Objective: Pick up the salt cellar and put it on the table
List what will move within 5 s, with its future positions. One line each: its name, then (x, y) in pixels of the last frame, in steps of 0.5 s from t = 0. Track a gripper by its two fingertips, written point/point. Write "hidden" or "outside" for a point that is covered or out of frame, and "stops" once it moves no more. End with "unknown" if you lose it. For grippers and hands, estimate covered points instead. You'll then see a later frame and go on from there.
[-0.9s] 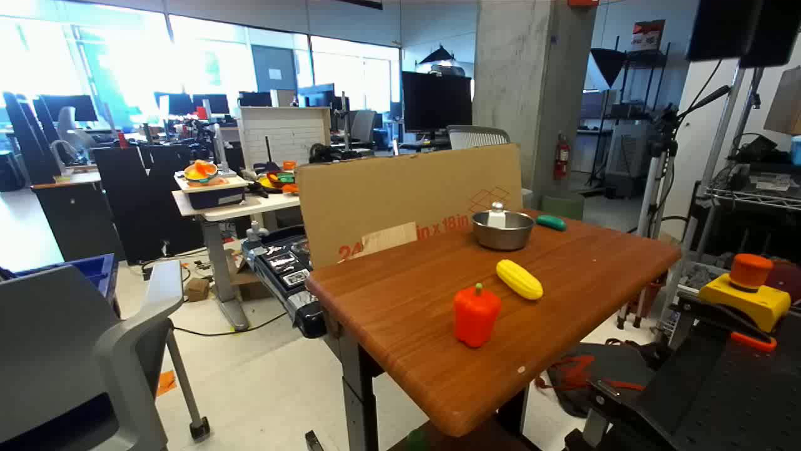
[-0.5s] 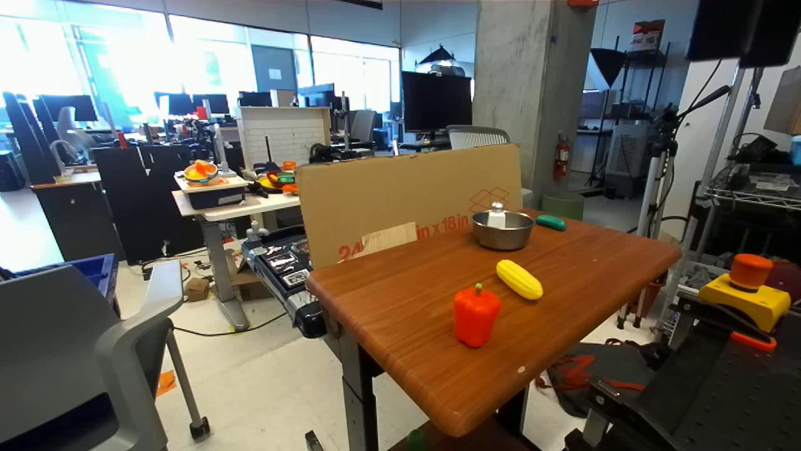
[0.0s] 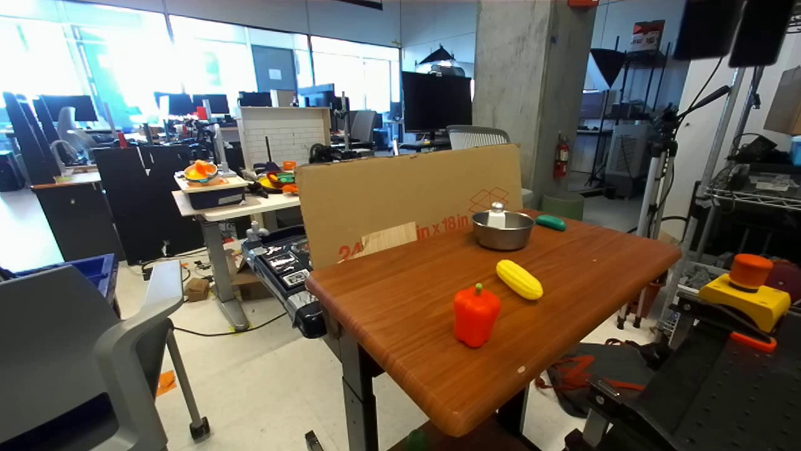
white salt cellar with silver cap: (497, 223) (497, 223) (497, 223) (497, 223) (497, 223) (497, 223) (497, 223) (496, 222) (491, 211) (502, 178) (546, 149)
black two-finger gripper: (701, 56)/(753, 64) (578, 65)/(648, 73) (529, 98)/(592, 105) (516, 132)/(573, 138) (501, 165)/(558, 172) (496, 180)/(547, 185) (491, 195)/(536, 198) (487, 208)/(525, 210) (485, 196)/(510, 197) (497, 160)/(516, 161) (540, 130)/(560, 132)

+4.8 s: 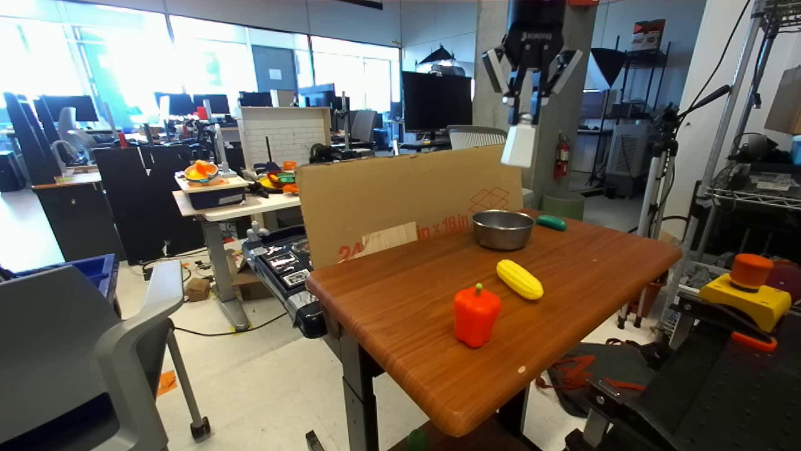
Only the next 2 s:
white salt cellar with silver cap: (519, 142) (585, 160) (616, 198) (636, 238) (636, 239)
black two-finger gripper: (514, 123)/(534, 124) (579, 142)/(598, 143) (608, 181)/(628, 181) (627, 223)/(649, 222) (621, 225)/(655, 220)

